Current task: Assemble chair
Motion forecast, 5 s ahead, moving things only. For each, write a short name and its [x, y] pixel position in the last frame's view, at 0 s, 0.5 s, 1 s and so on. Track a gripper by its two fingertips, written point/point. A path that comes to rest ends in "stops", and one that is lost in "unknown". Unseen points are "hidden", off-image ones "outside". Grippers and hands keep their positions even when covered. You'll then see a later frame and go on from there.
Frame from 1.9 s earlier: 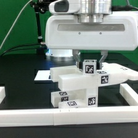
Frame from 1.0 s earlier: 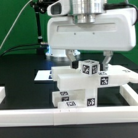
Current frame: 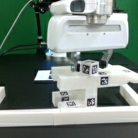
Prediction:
white tagged cube nut: [90, 68] [91, 68] [90, 68] [89, 68] [88, 69] [87, 69] [87, 69] [87, 69] [88, 69] [89, 69] [90, 69]
white chair assembly: [92, 84] [93, 84] [92, 84] [92, 84] [93, 85] [93, 86] [94, 86] [94, 86] [95, 86] [96, 86] [101, 87]
gripper: [78, 70]/[101, 68] [82, 70]/[97, 69] [84, 70]/[95, 70] [85, 70]/[95, 71] [87, 69]/[96, 71] [86, 70]/[88, 73] [87, 69]/[90, 74] [81, 68]/[101, 72] [74, 71]/[102, 71] [79, 72]/[98, 73] [85, 72]/[95, 73]

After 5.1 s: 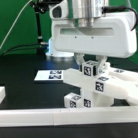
white tagged cube nut: [90, 69] [93, 69] [94, 69] stops
white chair assembly: [102, 87] [106, 88] [108, 88] stops
gripper: [86, 72]/[95, 74] [89, 71]/[95, 74] [86, 70]/[99, 76] [93, 47]/[109, 47] [92, 49]/[108, 50] [104, 43]/[121, 43] [108, 39]/[126, 40] [111, 49]/[132, 49] [110, 51]/[133, 50] [98, 62]/[120, 60] [94, 68]/[114, 66]

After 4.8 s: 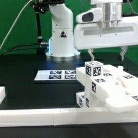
white tagged cube nut: hidden hidden hidden hidden hidden hidden hidden [105, 60] [106, 53] [110, 48] [115, 49]
gripper: [98, 62]/[119, 60] [90, 76]/[110, 75] [90, 79]/[110, 79] [91, 77]/[110, 77] [90, 81]/[109, 80] [95, 81]/[104, 81] [95, 81]/[104, 81] [100, 65]/[108, 64] [102, 54]/[111, 54] [105, 45]/[115, 44] [107, 45]/[118, 44]

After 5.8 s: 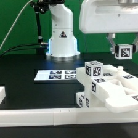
white tagged cube nut: [124, 52] [122, 58] [121, 62] [121, 63] stops
gripper: [117, 53]/[129, 52] [115, 59]/[127, 59] [115, 61]/[127, 61] [115, 65]/[127, 64] [110, 65]/[131, 64] [107, 65]/[134, 64] [108, 65]/[135, 64] [111, 61]/outside [119, 61]/[131, 60] stops

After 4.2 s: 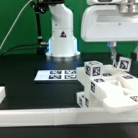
white tagged cube nut: [94, 69] [94, 69] [92, 69] [94, 67] [95, 66] [95, 66] [95, 66] [95, 66] [95, 66] [96, 67] [102, 68]
white tagged cube nut: [122, 64] [122, 64] [121, 64] [124, 64] [126, 64] [127, 64] [127, 64] [126, 64] [125, 65] [126, 65] [132, 65]
white chair assembly: [107, 88] [107, 88] [106, 88] [108, 88] [110, 87] [110, 87] [110, 87] [110, 87] [109, 88] [111, 87] [119, 88]
gripper: [119, 61]/[131, 60] [119, 61]/[131, 60] [117, 61]/[129, 61] [119, 61]/[131, 61] [119, 61]/[132, 62] [112, 61]/outside [112, 62]/outside [115, 64]/[136, 61] [120, 64]/[130, 63] [119, 63]/[131, 63] [124, 63]/[136, 64]

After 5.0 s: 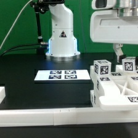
gripper: [124, 63]/[136, 64] [118, 61]/outside [123, 62]/outside [124, 67]/outside [128, 66]/outside [127, 65]/outside [125, 65]/outside [120, 66]/outside [123, 66]/outside [128, 66]/outside [126, 65]/outside

